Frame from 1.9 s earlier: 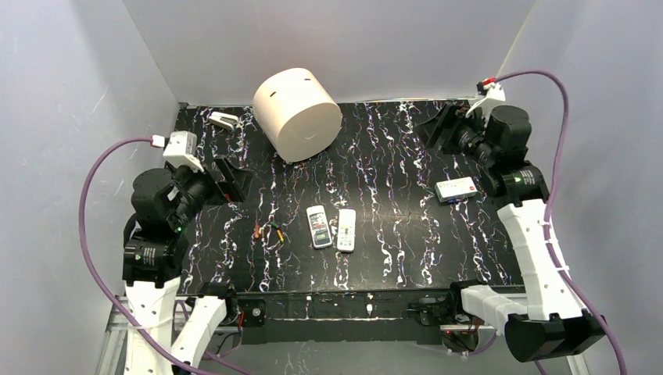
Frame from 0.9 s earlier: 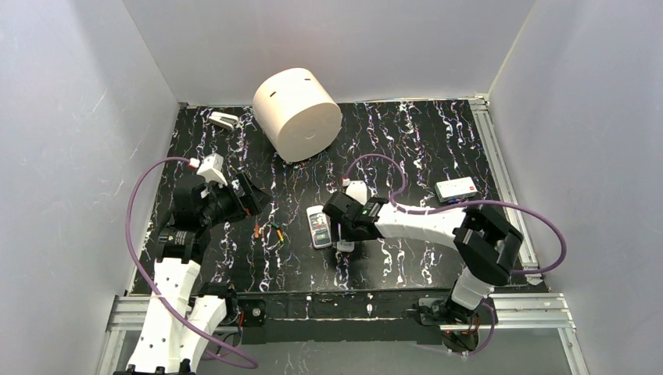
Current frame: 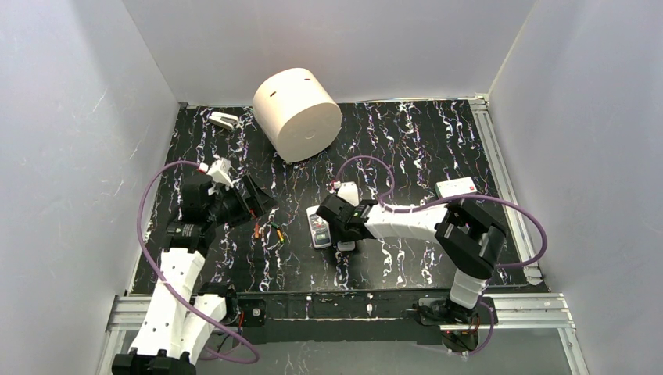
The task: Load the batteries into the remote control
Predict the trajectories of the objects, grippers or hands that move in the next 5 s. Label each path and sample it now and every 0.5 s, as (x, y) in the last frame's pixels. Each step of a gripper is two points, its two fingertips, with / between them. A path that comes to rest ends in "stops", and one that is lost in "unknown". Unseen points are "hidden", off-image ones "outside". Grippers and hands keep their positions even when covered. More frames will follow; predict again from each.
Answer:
white remote control: (346, 230) (328, 210) (317, 210) (312, 201) (312, 193) (308, 191) (303, 193) (302, 196) (299, 203) (300, 204) (312, 197)
robot's left gripper: (257, 211)/(277, 201) (293, 213)/(307, 202) (304, 205)/(311, 199) (309, 194)/(311, 194) (311, 185)/(311, 187) (307, 182)/(307, 184) (299, 180)/(311, 177) (289, 203)/(304, 184) (295, 207)/(302, 193) (297, 206)/(299, 202) (297, 193)/(299, 190)
robot's right gripper: (337, 235)/(354, 233) (324, 226)/(339, 219) (312, 230)/(324, 219) (305, 231)/(324, 213) (317, 223)/(319, 209) (309, 222)/(309, 217) (306, 215)/(310, 207) (319, 207)/(324, 199) (320, 203)/(326, 196) (320, 205)/(325, 199) (332, 211)/(355, 190)

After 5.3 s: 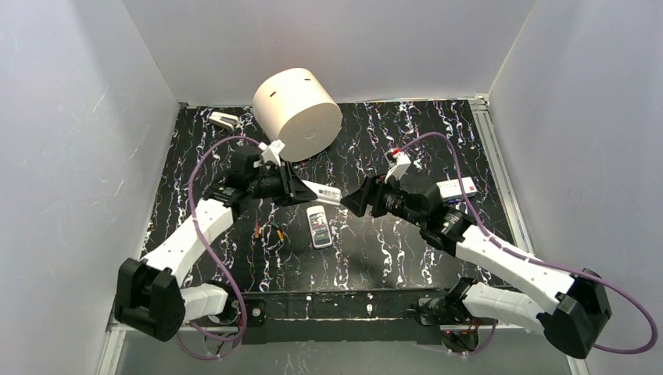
white remote control: (320, 192) (343, 212) (343, 222) (344, 230) stops
small white battery cover: (330, 194) (351, 215) (351, 225) (351, 233) stops
robot's left gripper: (314, 197)/(316, 196) (339, 217)/(342, 216) (338, 233)/(341, 232) stops
robot's right gripper: (342, 199)/(359, 196) (352, 214)/(360, 218) (355, 226)/(367, 231) (352, 229)/(361, 233) (350, 227)/(359, 231) (350, 225)/(357, 230) (347, 215)/(352, 220) (354, 227)/(362, 232) stops

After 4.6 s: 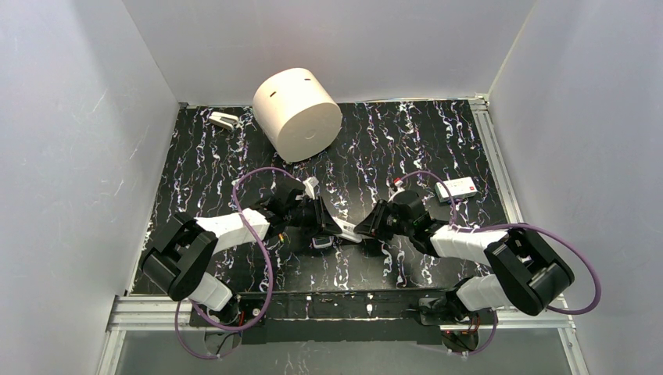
white remote control: (345, 230) (344, 229) (343, 228) (342, 227) (342, 227) (341, 226) (344, 224) (338, 228) (329, 227) (327, 212) (322, 208)
small white battery cover: (352, 232) (351, 232) (351, 231) (350, 230) (361, 230) (385, 227) (386, 227) hidden hidden (386, 227) (386, 227)
robot's left gripper: (338, 233)/(341, 231) (338, 233)/(341, 231) (336, 231)/(339, 229) (336, 230)/(339, 229) (335, 231)/(338, 230) (335, 229)/(339, 228) (339, 222)/(342, 223) (330, 235)/(332, 238) (326, 221)/(331, 235) (324, 190)/(331, 193) (330, 190)/(332, 192)
robot's right gripper: (355, 229)/(358, 231) (354, 228)/(361, 231) (352, 225)/(357, 229) (353, 223)/(357, 228) (356, 222)/(360, 227) (369, 207)/(376, 211) (354, 215)/(370, 210) (340, 255)/(340, 242) (332, 243)/(332, 239) (324, 227)/(323, 223) (323, 226)/(321, 221)

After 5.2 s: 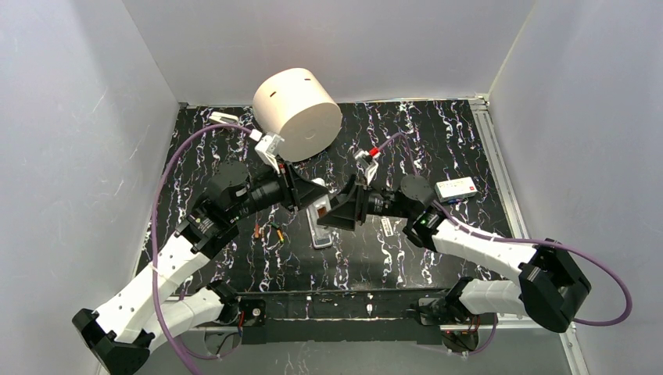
white remote control: (320, 207) (271, 215) (224, 228) (213, 233) (212, 233) (212, 233) (214, 233) (230, 232) (237, 231) (239, 230) (239, 225)
green and black battery: (275, 226) hidden hidden hidden hidden hidden hidden hidden hidden (366, 238) (370, 236)
robot's left gripper: (323, 186)/(325, 187) (238, 190)/(243, 189) (205, 202)/(211, 199) (194, 204)/(199, 202) (194, 204)/(199, 202) (196, 204)/(201, 202) (203, 205)/(208, 203) (226, 209)/(231, 207) (234, 208)/(239, 207) (235, 208)/(241, 207) (235, 201)/(240, 201)
robot's right gripper: (318, 219)/(319, 210) (294, 211)/(306, 207) (275, 227)/(289, 222) (263, 224)/(277, 218) (271, 228)/(281, 222) (274, 223)/(277, 222) (277, 207)/(279, 206) (351, 212)/(354, 213) (374, 231)/(378, 235) (367, 219)/(377, 227) (365, 230)/(374, 221)

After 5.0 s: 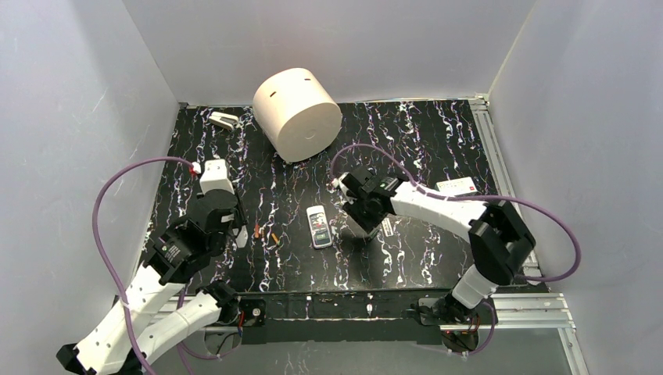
white remote control: (239, 225) (237, 214) (237, 209) (252, 211) (294, 211) (338, 202) stops
robot's left gripper: (235, 201)/(240, 201) (230, 183)/(236, 182) (230, 183)/(236, 182) (240, 185)/(245, 185) (305, 194)/(309, 195) (347, 181)/(350, 181) (347, 177)/(349, 176) (346, 181)/(347, 180) stops
robot's right gripper: (365, 230)/(374, 220) (368, 242)/(371, 232) (370, 241)/(372, 232) (372, 235)/(373, 233) (372, 191)/(375, 191) (370, 191)/(372, 191) (350, 197)/(352, 197) (344, 195)/(346, 194) (344, 201)/(346, 200) (342, 202)/(348, 198) (339, 200)/(358, 191)

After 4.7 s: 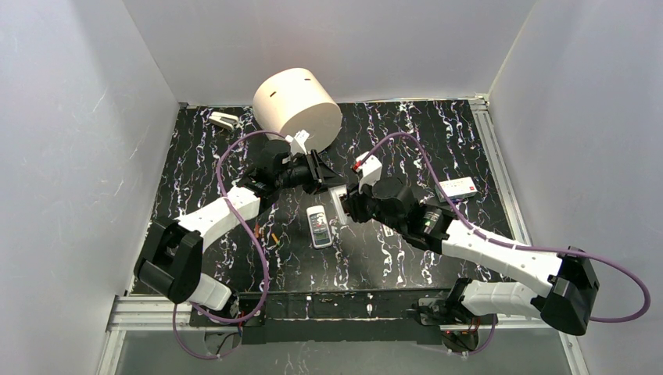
white remote control: (340, 201) (343, 200) (340, 190) (341, 185) (342, 181) (341, 182) (341, 179) (340, 178) (339, 181) stops
robot's left gripper: (343, 183)/(345, 181) (343, 181)/(345, 179) (339, 171)/(341, 168) (341, 162)/(343, 160) stops
robot's right gripper: (342, 202)/(350, 197) (340, 190)/(365, 185) (360, 177)/(372, 198) (344, 177)/(350, 202) (346, 166)/(348, 192) (340, 167)/(341, 189) (340, 169)/(341, 186) (340, 166)/(342, 185) (349, 166)/(353, 177) (341, 176)/(349, 179) (336, 181)/(346, 181)

